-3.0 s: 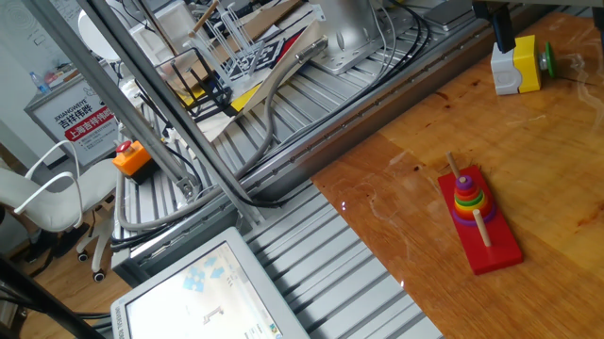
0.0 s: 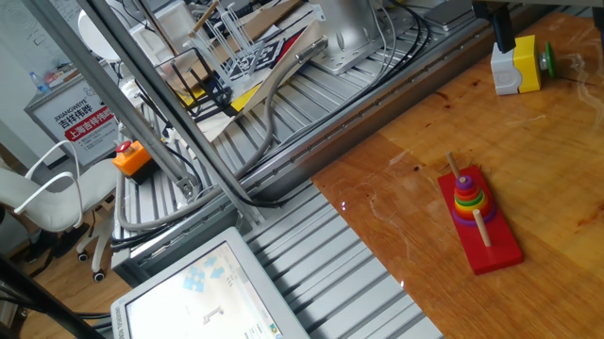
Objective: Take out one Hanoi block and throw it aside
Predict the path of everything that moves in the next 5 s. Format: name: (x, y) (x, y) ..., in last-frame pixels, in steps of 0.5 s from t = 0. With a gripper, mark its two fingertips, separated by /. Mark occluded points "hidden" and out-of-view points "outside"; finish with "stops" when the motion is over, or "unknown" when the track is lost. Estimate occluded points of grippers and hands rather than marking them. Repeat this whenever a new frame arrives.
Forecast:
robot gripper with black fingers: (507, 50)/(601, 55) (507, 50)/(601, 55) (507, 50)/(596, 58) (507, 53)/(573, 77) (512, 58)/(555, 81) (520, 64)/(539, 76) (524, 68)/(531, 73) (518, 66)/(526, 70) (515, 63)/(522, 67) (522, 59)/(529, 62) (526, 57)/(533, 60)

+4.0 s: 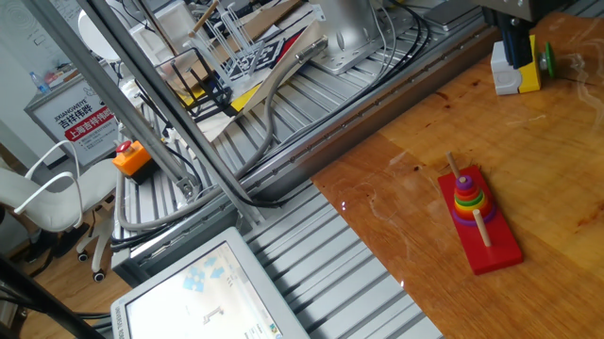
robot gripper with black fingers: (515, 63)/(522, 67) (522, 59)/(529, 62) (526, 57)/(533, 60) (527, 57)/(533, 59) (525, 57)/(532, 59) (521, 57)/(526, 60) (511, 59)/(514, 63) (504, 60)/(506, 64) (506, 60)/(508, 63) (511, 57)/(513, 61) (484, 59)/(485, 63)

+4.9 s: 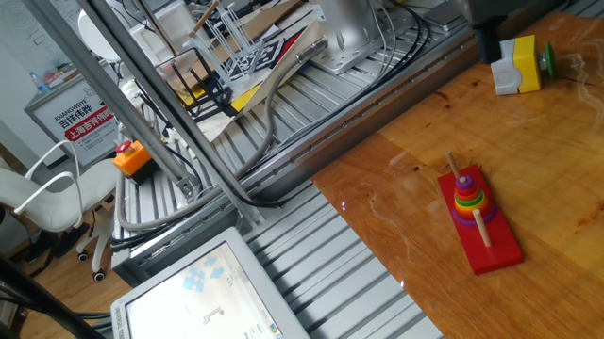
robot gripper with black fingers: (491, 58)/(493, 62) (455, 62)/(457, 66) (422, 69)/(424, 73) (405, 73)/(407, 76) (404, 83)/(406, 87) (402, 104)/(403, 108) (402, 108)/(404, 112) (410, 103)/(411, 107) (420, 101)/(422, 105) (423, 102)/(425, 105) (426, 103)/(429, 107)

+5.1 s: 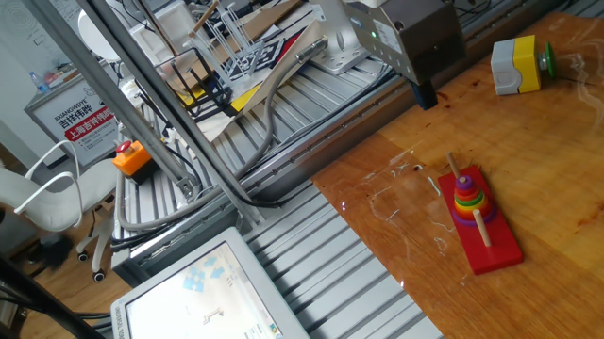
robot gripper with black fingers: (427, 104)/(429, 107) (428, 118)/(431, 122) (432, 137)/(435, 142) (438, 158)/(441, 162) (442, 167)/(444, 171) (447, 167)/(453, 173) (450, 167)/(463, 176) (453, 170)/(466, 180) (454, 172)/(467, 183) stops

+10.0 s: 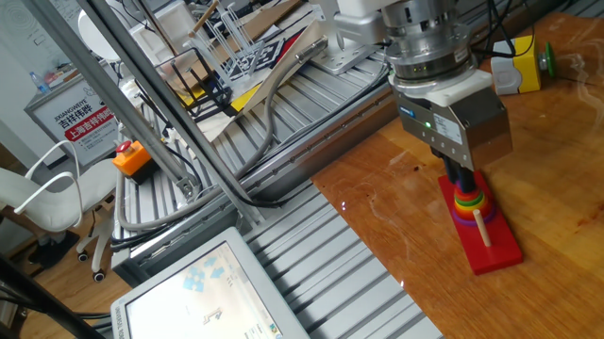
small purple Hanoi ring: (464, 183) (462, 181) (460, 179) (455, 169) (452, 162) (454, 161) (460, 167) (475, 182) (485, 194) (503, 211) (516, 229)
robot gripper with black fingers: (456, 182)/(467, 192) (454, 179)/(465, 190) (452, 176)/(464, 186) (448, 168)/(460, 176) (446, 160)/(457, 169) (448, 159)/(459, 168) (453, 165)/(464, 174) (468, 180)/(479, 190) (478, 191)/(491, 203) (495, 207)/(510, 221) (508, 224)/(523, 241)

